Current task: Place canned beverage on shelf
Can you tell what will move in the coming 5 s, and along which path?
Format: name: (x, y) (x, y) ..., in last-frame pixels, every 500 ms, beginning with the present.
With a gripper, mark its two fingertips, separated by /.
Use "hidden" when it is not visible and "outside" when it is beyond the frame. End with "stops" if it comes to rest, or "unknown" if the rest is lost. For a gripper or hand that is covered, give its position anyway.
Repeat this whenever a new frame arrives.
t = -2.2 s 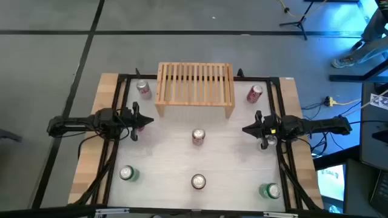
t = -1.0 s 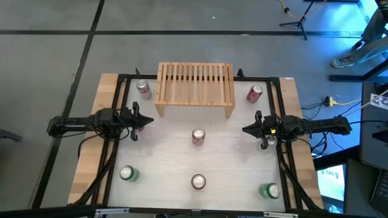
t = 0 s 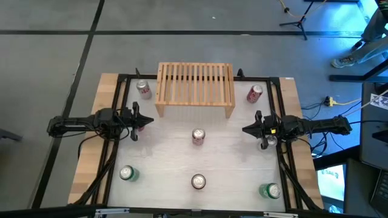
robot's left gripper: (154, 120)/(154, 120) (150, 110)/(150, 110) (149, 105)/(149, 105) (145, 92)/(147, 96) (139, 94)/(146, 102) (129, 109)/(138, 114) (129, 114)/(139, 119) (129, 118)/(138, 123) (131, 118)/(140, 123) (135, 115)/(143, 123) (140, 113)/(149, 122)
robot's right gripper: (242, 130)/(242, 129) (242, 129)/(242, 128) (245, 118)/(245, 117) (246, 119)/(246, 118) (247, 121)/(247, 115) (246, 125)/(247, 112) stops

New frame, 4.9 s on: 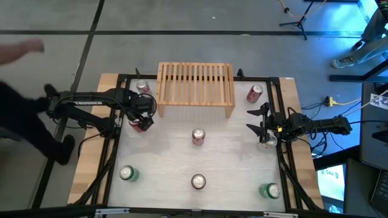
red soda can: (137, 124) (137, 124) (137, 124) (137, 124) (137, 124) (137, 124) (140, 123) (143, 122) (156, 106) (173, 84) (169, 72)
robot's left gripper: (136, 115)/(146, 124) (141, 113)/(150, 121) (139, 112)/(150, 123) (139, 116)/(149, 127) (130, 113)/(142, 123) (130, 116)/(142, 126) (135, 121)/(145, 131) (139, 120)/(144, 130) (151, 103)/(156, 114) (167, 76)/(171, 87) (162, 65)/(166, 75)

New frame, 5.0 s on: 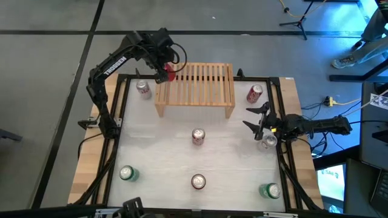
red soda can: (169, 71) (170, 74) (172, 76) (168, 78) (161, 82) (160, 84) (161, 84) (162, 84) (161, 83) (164, 80) (167, 77)
robot's left gripper: (162, 65)/(165, 75) (162, 65)/(166, 75) (165, 69)/(169, 79) (163, 69)/(168, 78) (155, 77)/(160, 86) (158, 75)/(163, 86) (161, 73)/(165, 84) (159, 73)/(165, 84) (163, 72)/(166, 83) (168, 69)/(169, 80) (167, 66)/(169, 77)

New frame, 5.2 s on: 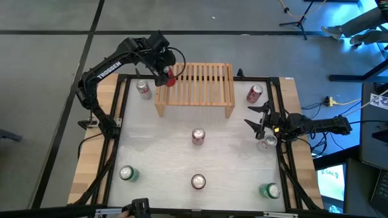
robot's left gripper: (168, 67)/(170, 78) (168, 64)/(170, 79) (163, 63)/(167, 78) (166, 73)/(170, 89) (170, 92)/(173, 110) (177, 116)/(180, 133) (180, 130)/(184, 145) (187, 134)/(188, 150) (191, 139)/(189, 154) (189, 134)/(190, 149) (190, 134)/(190, 148)
robot's right gripper: (244, 120)/(248, 108) (244, 119)/(248, 108) (245, 120)/(248, 108) (245, 125)/(246, 113) (246, 127)/(246, 114) (240, 132)/(240, 120) (237, 132)/(237, 120) (223, 136)/(222, 124) (206, 140)/(206, 127) (196, 138)/(198, 125) (196, 137)/(198, 125)

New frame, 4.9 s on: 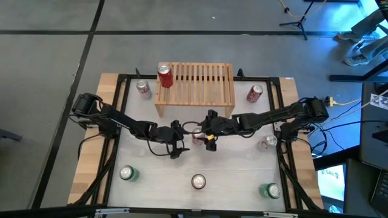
red and white soda can: (198, 137) (198, 137) (198, 137) (198, 137) (198, 137) (198, 137) (196, 136) (189, 130) (187, 110) (186, 91) (184, 75)
robot's left gripper: (189, 134)/(190, 149) (190, 134)/(190, 148) (190, 133)/(190, 148) (190, 135)/(190, 149) (190, 135)/(190, 150) (189, 135)/(190, 150) (182, 134)/(182, 149) (174, 131)/(175, 147) stops
robot's right gripper: (196, 137)/(198, 125) (195, 139)/(197, 127) (196, 140)/(197, 128) (195, 141)/(196, 129) (195, 140)/(197, 125) (196, 141)/(197, 128) (194, 140)/(195, 130) (186, 130)/(187, 118) (186, 74)/(190, 64) (181, 72)/(185, 63) (181, 72)/(184, 64)

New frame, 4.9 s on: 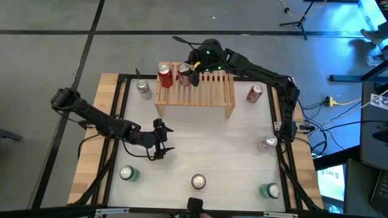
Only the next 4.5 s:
robot's left gripper: (174, 132)/(175, 147) (174, 132)/(175, 147) (174, 132)/(175, 148) (176, 134)/(176, 150) (180, 141)/(180, 156) (179, 155)/(178, 170) (180, 163)/(177, 178) (191, 173)/(188, 189) (194, 167)/(193, 183) (188, 160)/(188, 176)
robot's right gripper: (181, 72)/(184, 64) (179, 74)/(183, 64) (187, 75)/(190, 62) (203, 126)/(203, 111) (215, 169)/(211, 152) (212, 186)/(210, 170) (211, 188)/(212, 172) (206, 187)/(208, 173) (201, 188)/(203, 173) (203, 194)/(204, 179)

